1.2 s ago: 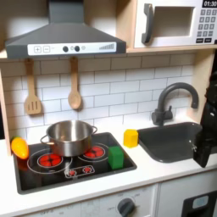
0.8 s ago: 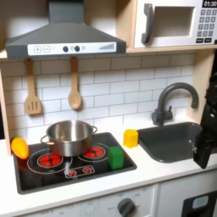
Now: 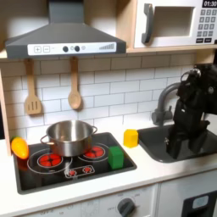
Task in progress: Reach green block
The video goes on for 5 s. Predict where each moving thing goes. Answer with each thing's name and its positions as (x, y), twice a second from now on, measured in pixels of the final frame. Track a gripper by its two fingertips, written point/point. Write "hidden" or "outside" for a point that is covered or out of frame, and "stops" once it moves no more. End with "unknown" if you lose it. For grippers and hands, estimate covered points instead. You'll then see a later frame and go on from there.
gripper: (172, 160)/(190, 154) (154, 156)/(172, 151) (140, 152)/(158, 147) (130, 149)/(147, 144) (120, 146)/(137, 141) (109, 144)/(126, 140) (104, 144)/(121, 141) (103, 144)/(120, 141) (103, 148)/(120, 145) (105, 150)/(121, 146) (104, 154)/(120, 150)

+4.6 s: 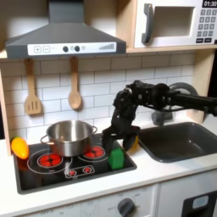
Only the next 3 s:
gripper: (105, 150)/(121, 147) (104, 155)/(120, 151) (104, 156)/(120, 152) (104, 160)/(120, 156) stops

